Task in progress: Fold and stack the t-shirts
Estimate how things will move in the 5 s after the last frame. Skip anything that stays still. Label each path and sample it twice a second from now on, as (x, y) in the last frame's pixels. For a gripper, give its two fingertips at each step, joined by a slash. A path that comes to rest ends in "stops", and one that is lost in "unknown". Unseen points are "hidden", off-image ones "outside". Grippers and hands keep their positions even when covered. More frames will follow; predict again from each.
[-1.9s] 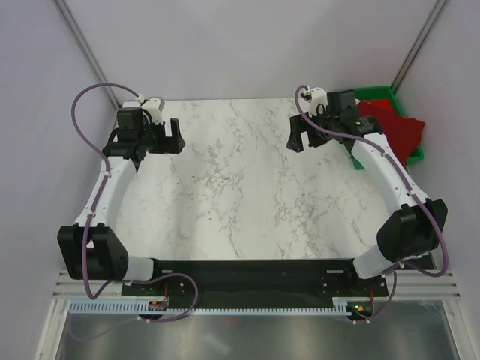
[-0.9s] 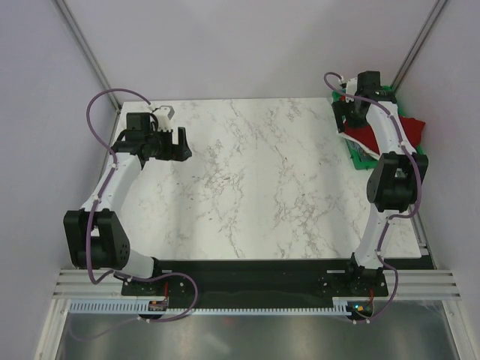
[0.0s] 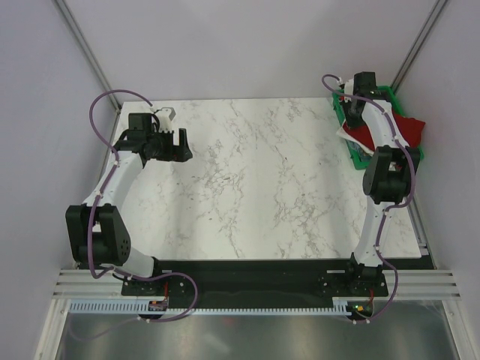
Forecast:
dark red t-shirt: (385, 131) (372, 117) (284, 138) (271, 161) (273, 163) (272, 162) (272, 162) (272, 162) (265, 148) (243, 160) (251, 164)
robot's left gripper: (171, 153)/(191, 155) (170, 150)/(191, 152) (163, 141)/(185, 143) (159, 148)/(182, 150) (160, 151)/(181, 154) (162, 154)/(182, 157) (162, 156)/(182, 159) (162, 157)/(183, 159) (164, 159)/(184, 161) (180, 155)/(194, 159) (203, 158)/(214, 161)
robot's right gripper: (351, 128)/(353, 127) (367, 98)/(367, 98) (300, 89)/(300, 89) (259, 140)/(264, 129) (266, 176)/(268, 164) (264, 195)/(265, 185) (255, 198)/(256, 188) (256, 192)/(256, 192) (240, 117)/(240, 117) (252, 82)/(252, 82) (282, 99)/(282, 99)

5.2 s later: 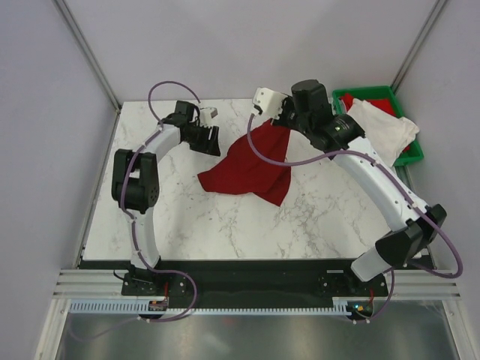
dark red t-shirt: (254, 165) (255, 167) (250, 158) (234, 137) (243, 164) (241, 180) stops
robot's left gripper: (210, 152)/(220, 155) (232, 152)/(240, 155) (220, 142)/(220, 142) (185, 120)/(185, 120) (184, 129)/(184, 129) (196, 141)/(201, 144) (183, 153)/(195, 159) (184, 164)/(195, 169) (181, 167)/(193, 172) stops
robot's right gripper: (289, 108)/(289, 108) (297, 122)/(297, 122) (298, 115)/(298, 115) (307, 109)/(307, 109) (307, 121)/(307, 121) (289, 135)/(292, 132) (290, 167)/(294, 155) (280, 213)/(278, 203) (277, 223)/(273, 214) (276, 223)/(272, 215) (273, 224)/(271, 219)

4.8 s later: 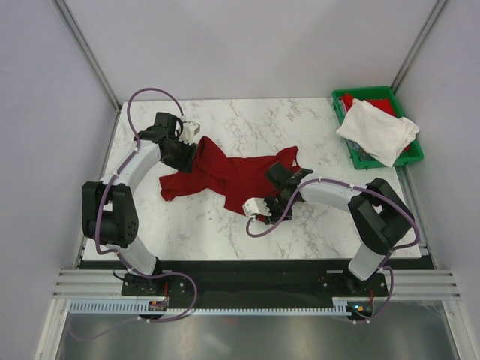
robot's left gripper: (180, 166)/(191, 171) (181, 173)/(193, 178) (202, 180)/(210, 185) (209, 180)/(209, 180) (184, 150)/(184, 150) (176, 153)/(176, 153) (167, 149)/(171, 151) (163, 170)/(174, 175) (159, 177)/(168, 180) (162, 183)/(167, 185) (163, 179)/(166, 180)
robot's right gripper: (274, 224)/(271, 217) (272, 221)/(272, 221) (275, 206)/(275, 206) (276, 204)/(276, 204) (280, 140)/(280, 140) (288, 123)/(288, 123) (279, 135)/(279, 135) stops

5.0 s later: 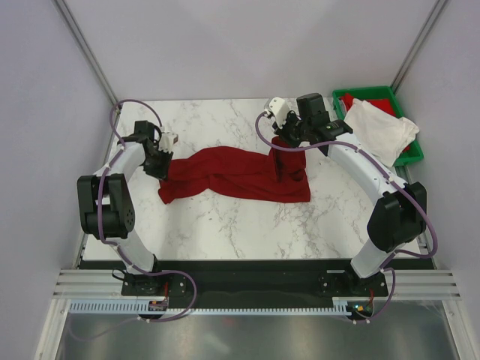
dark red t-shirt: (241, 173) (241, 170) (247, 159) (261, 153) (268, 176) (251, 187) (242, 188) (242, 177) (243, 170) (243, 169) (243, 175)
robot's left gripper: (163, 179)/(166, 180) (164, 177)/(164, 177) (144, 134)/(144, 134) (120, 136)/(120, 136) (77, 151)/(77, 151) (93, 104)/(93, 104) (152, 128)/(152, 128) (163, 115)/(163, 115) (164, 107)/(164, 107) (164, 109)/(164, 109) (167, 127)/(167, 127)
robot's right gripper: (279, 139)/(279, 139) (282, 136)/(282, 136) (331, 79)/(331, 79) (380, 84)/(380, 84) (478, 110)/(478, 110) (412, 48)/(412, 48) (311, 86)/(311, 86) (304, 82)/(304, 82) (305, 70)/(305, 70) (302, 90)/(302, 90) (301, 113)/(301, 113)

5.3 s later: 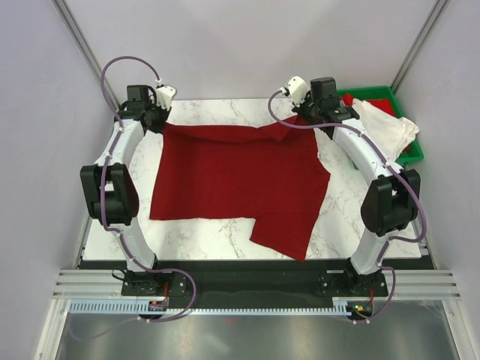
dark red t-shirt: (243, 178) (243, 181) (243, 184) (243, 184) (243, 184) (243, 184) (243, 184) (243, 183) (243, 181) (243, 179) (240, 137)
robot's left gripper: (164, 126)/(164, 126) (161, 131)/(161, 131) (163, 150)/(163, 150) (152, 150)/(157, 153) (157, 135)/(167, 139) (162, 133)/(173, 134) (163, 139)/(174, 140) (165, 138)/(171, 139) (168, 138)/(168, 139) (167, 137)/(167, 137) (152, 96)/(152, 96)
robot's right gripper: (308, 114)/(308, 114) (312, 132)/(312, 132) (310, 146)/(310, 146) (306, 160)/(310, 156) (309, 136)/(315, 132) (312, 129)/(318, 125) (310, 132)/(317, 129) (310, 136)/(318, 133) (308, 133)/(312, 132) (309, 127)/(309, 127) (328, 82)/(328, 82)

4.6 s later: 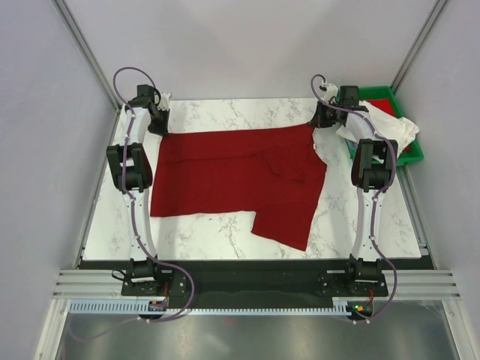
dark red t-shirt: (243, 178) (239, 127) (249, 139) (245, 185) (250, 202) (247, 181) (246, 172) stops
robot's left gripper: (167, 135)/(167, 135) (146, 91)/(146, 91) (118, 105)/(118, 105) (136, 116)/(136, 116) (174, 155)/(174, 155) (169, 129)/(171, 129) (166, 128)/(177, 131) (172, 136)/(182, 138) stops
robot's right gripper: (310, 124)/(310, 124) (334, 78)/(334, 78) (370, 100)/(370, 100) (355, 111)/(355, 111) (315, 136)/(315, 136) (296, 115)/(303, 112) (314, 121)/(321, 118) (311, 138)/(316, 136) (312, 144)/(317, 141) (315, 144)/(320, 141) (313, 150)/(317, 148)

